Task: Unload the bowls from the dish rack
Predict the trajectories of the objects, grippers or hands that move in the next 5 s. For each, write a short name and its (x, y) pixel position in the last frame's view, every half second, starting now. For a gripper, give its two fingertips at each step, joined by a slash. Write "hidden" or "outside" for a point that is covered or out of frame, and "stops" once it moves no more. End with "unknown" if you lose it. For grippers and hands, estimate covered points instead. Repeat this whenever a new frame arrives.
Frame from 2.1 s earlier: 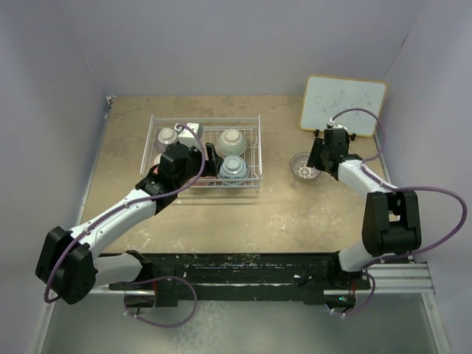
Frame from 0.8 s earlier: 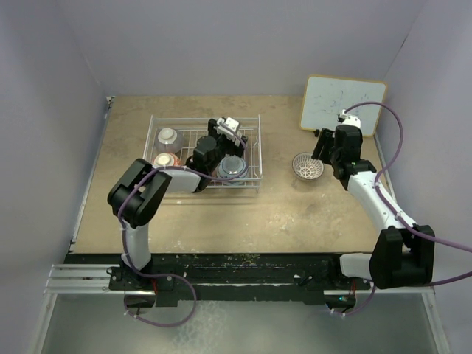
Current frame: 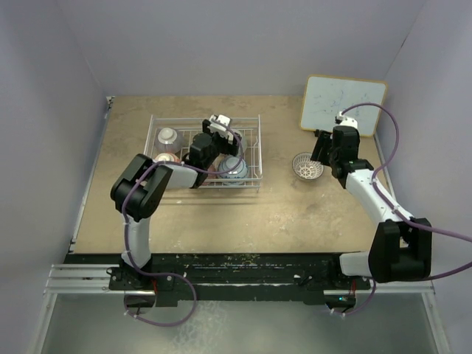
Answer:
pale green patterned bowl: (232, 142) (232, 142) (231, 142) (230, 139) (229, 130) (233, 131) (239, 143) (243, 143) stops
robot's left gripper: (221, 128)/(240, 137) (226, 129)/(240, 136) (227, 129)/(239, 134) (224, 126)/(236, 132) (220, 115)/(233, 120) (221, 119)/(232, 122) (225, 129)/(234, 131) (229, 127)/(236, 129) (236, 131)/(243, 133) (229, 130)/(237, 131) (226, 133)/(233, 135)
robot's right gripper: (315, 152)/(330, 156) (314, 152)/(330, 156) (314, 152)/(330, 155) (314, 152)/(330, 155) (312, 150)/(328, 154) (286, 144)/(304, 145) (270, 143)/(272, 142) (252, 149)/(251, 146) (243, 147)/(243, 146) stops

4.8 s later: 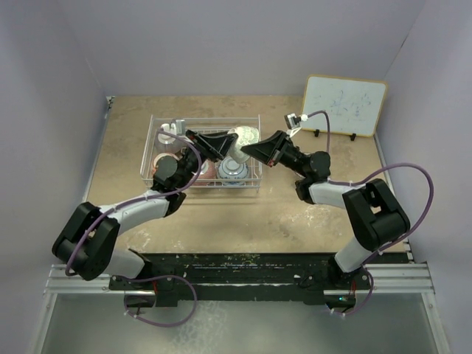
pale green patterned bowl: (244, 144) (250, 142) (284, 134) (310, 161) stops
robot's left gripper: (228, 131)/(235, 133) (209, 130)/(222, 135) (204, 142)/(220, 146) (208, 146)/(224, 150) (208, 148)/(224, 152) (209, 149)/(225, 154) (208, 152)/(225, 156) (208, 155)/(225, 159) stops
robot's right gripper: (242, 146)/(242, 146) (244, 146)/(244, 146) (274, 135)/(275, 135) (299, 160)/(299, 160) (300, 166)/(300, 166) (298, 164)/(298, 164) (297, 165)/(297, 165) (295, 164)/(300, 164) (295, 161)/(302, 161) (296, 159)/(302, 159) (298, 158)/(298, 158)

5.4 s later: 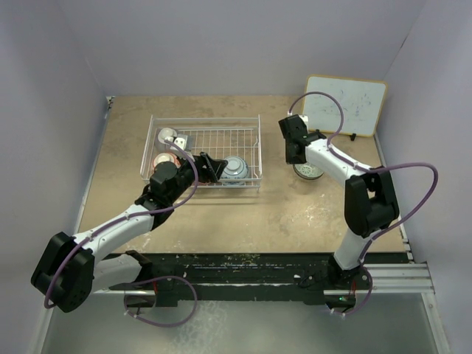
blue and white floral bowl: (233, 170) (233, 170) (233, 170) (233, 170) (233, 170) (233, 170) (233, 169) (233, 164) (232, 158) stops
robot's left gripper: (209, 157)/(226, 161) (209, 157)/(226, 161) (209, 158)/(226, 161) (209, 158)/(227, 162) (218, 151)/(240, 161) (222, 150)/(240, 165) (224, 155)/(241, 169) (226, 145)/(242, 156) (223, 143)/(241, 153) (226, 143)/(238, 150) (227, 143)/(237, 149)
robot's right gripper: (297, 160)/(297, 160) (297, 159)/(297, 159) (296, 159)/(296, 159) (299, 154)/(300, 154) (302, 142)/(320, 145) (304, 137)/(321, 140) (303, 139)/(320, 142) (303, 139)/(320, 142) (301, 141)/(319, 144) stops

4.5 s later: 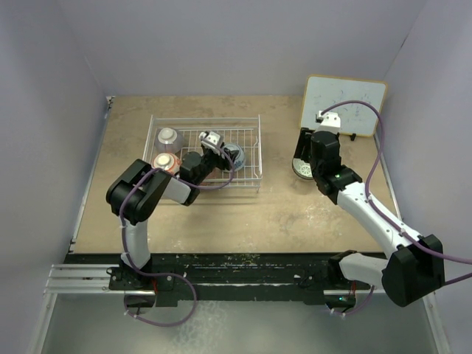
blue and white floral bowl: (232, 157) (231, 157) (230, 156) (230, 148) (233, 149) (236, 150) (239, 151) (242, 153) (243, 154) (242, 157) (251, 139)
robot's left gripper: (225, 144)/(238, 151) (227, 143)/(237, 149) (226, 143)/(236, 149) (222, 133)/(233, 137) (221, 134)/(229, 136) (225, 138)/(231, 138) (228, 139)/(234, 140) (231, 142)/(237, 143) (230, 139)/(238, 142) (211, 136)/(225, 144) (206, 144)/(223, 150)
robot's right gripper: (301, 143)/(318, 145) (301, 143)/(318, 145) (300, 143)/(317, 145) (273, 136)/(287, 137) (253, 145)/(260, 148) (250, 145)/(252, 146) (248, 146)/(248, 147) (245, 150)/(245, 152) (244, 153)/(244, 153) (244, 156)/(244, 156) (250, 142)/(250, 142)

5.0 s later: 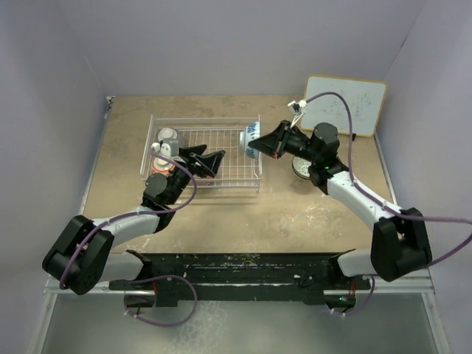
blue and white floral bowl: (251, 139) (272, 148) (294, 156) (309, 162) stops
robot's left gripper: (207, 144)/(223, 150) (207, 149)/(224, 154) (207, 150)/(224, 155) (206, 153)/(223, 157) (205, 154)/(222, 158) (205, 155)/(222, 158) (180, 147)/(203, 145) (179, 157)/(202, 157) (187, 162)/(207, 165) (193, 158)/(205, 160) (194, 158)/(206, 160)
robot's right gripper: (250, 142)/(250, 142) (288, 142)/(288, 142) (302, 161)/(302, 161) (300, 160)/(300, 160) (294, 160)/(299, 159) (295, 156)/(300, 155) (294, 151)/(296, 150) (289, 148)/(298, 147) stops

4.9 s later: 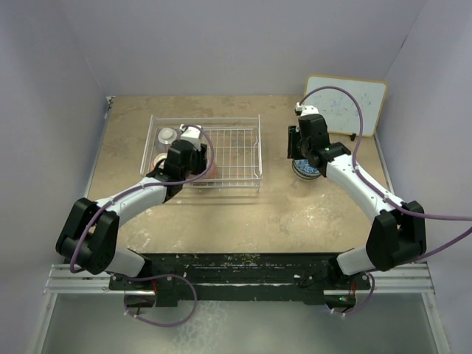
pink patterned bowl: (204, 170) (205, 165) (210, 159) (216, 153) (223, 151) (228, 150) (231, 149) (232, 150) (238, 146) (270, 147) (312, 157)
robot's left gripper: (194, 158)/(206, 160) (196, 151)/(208, 153) (199, 147)/(211, 148) (206, 142)/(216, 142) (209, 142)/(217, 140) (214, 140)/(220, 139) (217, 140)/(223, 138) (219, 140)/(222, 139) (209, 135)/(217, 136) (202, 140)/(213, 141) (200, 148)/(212, 149)
robot's right gripper: (289, 149)/(298, 149) (283, 145)/(292, 144) (253, 143)/(260, 142) (245, 146)/(252, 146) (242, 146)/(248, 147) (239, 146)/(243, 147) (234, 148)/(235, 148) (234, 151)/(234, 151) (236, 157)/(236, 157) (262, 139)/(262, 139) (299, 160)/(299, 160)

